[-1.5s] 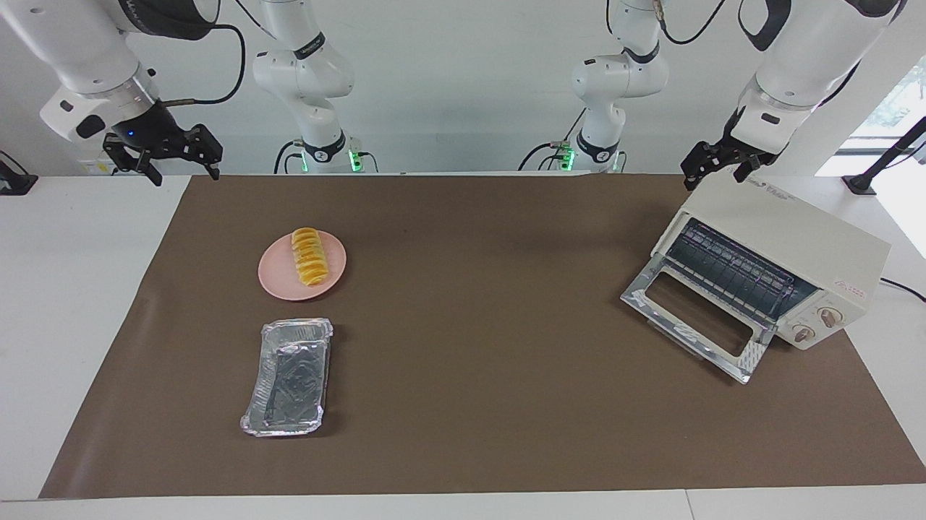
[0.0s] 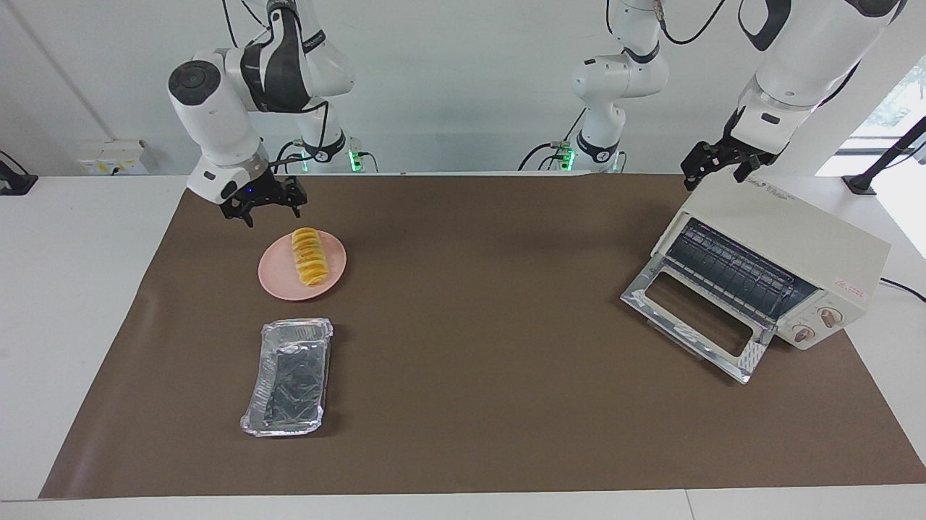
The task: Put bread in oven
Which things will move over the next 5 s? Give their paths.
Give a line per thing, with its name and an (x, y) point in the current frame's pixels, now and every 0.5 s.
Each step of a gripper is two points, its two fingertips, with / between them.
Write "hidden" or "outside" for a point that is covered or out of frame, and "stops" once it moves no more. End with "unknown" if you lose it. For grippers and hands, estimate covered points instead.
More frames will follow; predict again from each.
yellow ridged bread: (308, 256) (308, 256) (308, 256) (308, 256) (295, 247) (282, 266) (280, 301) (285, 354) (289, 373) (291, 384) (291, 384)
robot's right gripper: (251, 222)/(294, 214) (281, 265)/(320, 254) (296, 282)/(332, 269) (311, 280)/(319, 277) (303, 269)/(307, 268) (273, 285)/(278, 283) (271, 344)/(276, 343) (273, 382)/(278, 382) (274, 402)/(279, 401) (260, 400)/(293, 399) (235, 388)/(283, 384)

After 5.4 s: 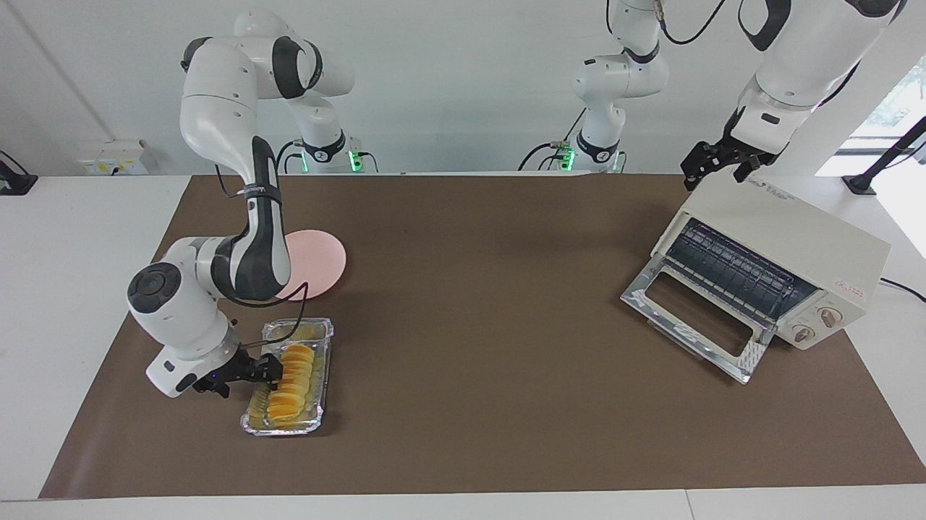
yellow ridged bread: (291, 384) (291, 384) (291, 374) (337, 325) (455, 300) (498, 307) stops
aluminium foil tray: (289, 377) (289, 377) (291, 367) (338, 318) (462, 292) (505, 300) stops
robot's left gripper: (692, 186)/(738, 178) (692, 186)/(738, 178) (692, 186)/(738, 178) (692, 186)/(738, 178) (692, 186)/(738, 178) (692, 186)/(738, 178) (692, 186)/(738, 178) (692, 186)/(738, 178) (692, 186)/(738, 178) (689, 186)/(735, 179) (657, 188)/(706, 184)
robot's right gripper: (227, 394)/(272, 387) (250, 389)/(266, 387) (260, 381)/(260, 381) (316, 325)/(317, 325) (441, 294)/(442, 294) (475, 311)/(476, 311) (473, 310)/(480, 310) (426, 305)/(465, 307) (290, 296)/(339, 294) (210, 249)/(263, 244) (196, 194)/(246, 189)

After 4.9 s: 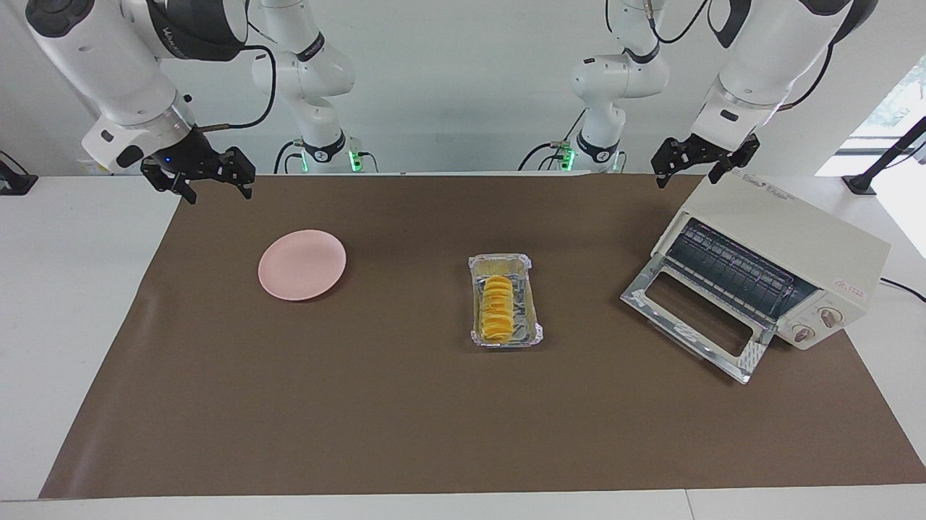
yellow ridged bread: (498, 308) (498, 308) (498, 308) (498, 308) (497, 308) (507, 312) (583, 309) (691, 308) (721, 296) (724, 282) (731, 278)
aluminium foil tray: (503, 300) (503, 300) (503, 300) (503, 300) (503, 300) (515, 305) (588, 301) (695, 301) (724, 291) (727, 277) (733, 273)
robot's left gripper: (659, 186)/(708, 182) (596, 254)/(641, 253) (492, 284)/(535, 283) (451, 297)/(489, 294) (453, 298)/(479, 295) (479, 303)/(480, 303) (530, 297)/(531, 297) (674, 319)/(674, 319) (692, 307)/(692, 306) (698, 289)/(698, 289) (706, 286)/(707, 286)

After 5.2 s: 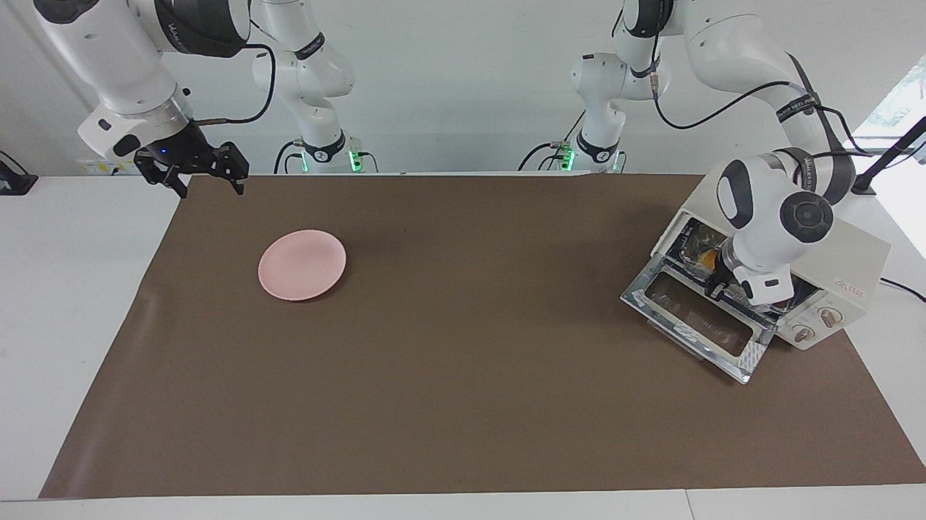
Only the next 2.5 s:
robot's left gripper: (710, 285)/(710, 284) (703, 298)/(718, 275) (711, 301)/(740, 272) (723, 222)/(766, 205) (724, 175)/(772, 168) (707, 176)/(755, 173)

